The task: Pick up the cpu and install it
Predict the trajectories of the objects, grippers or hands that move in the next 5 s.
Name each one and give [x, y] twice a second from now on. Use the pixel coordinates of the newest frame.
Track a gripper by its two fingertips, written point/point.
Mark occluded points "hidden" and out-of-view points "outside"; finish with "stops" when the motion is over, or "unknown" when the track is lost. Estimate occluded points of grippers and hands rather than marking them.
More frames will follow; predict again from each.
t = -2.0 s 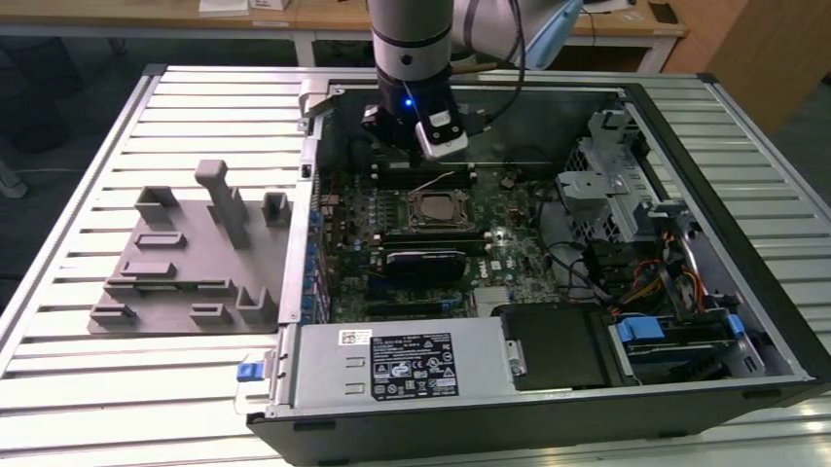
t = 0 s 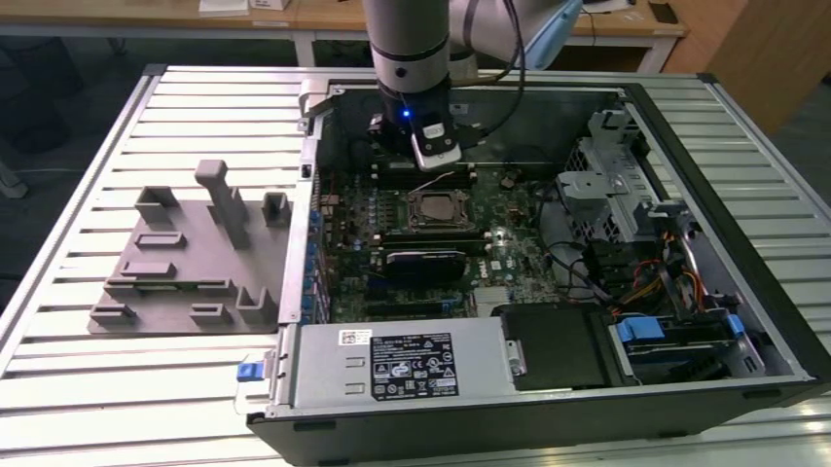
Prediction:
gripper: [422, 177]/[422, 177] [426, 178]/[425, 177] [427, 179]/[427, 179] [430, 180]/[429, 180] [433, 181]/[432, 181] [437, 181]/[436, 181] stops

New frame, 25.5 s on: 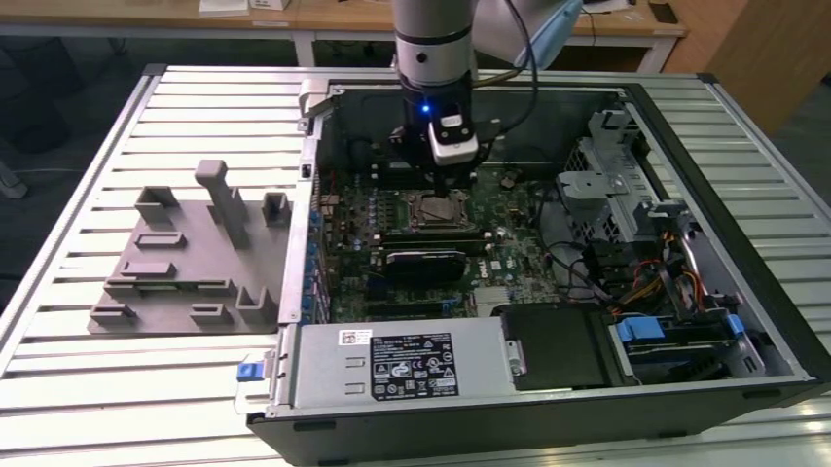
gripper: [441, 199]/[441, 199] [441, 199]/[440, 199] [443, 200]/[443, 200] [446, 202]/[445, 202] [446, 207]/[446, 206] [447, 212]/[447, 212] [447, 216]/[446, 216] [446, 218]/[446, 217] stops

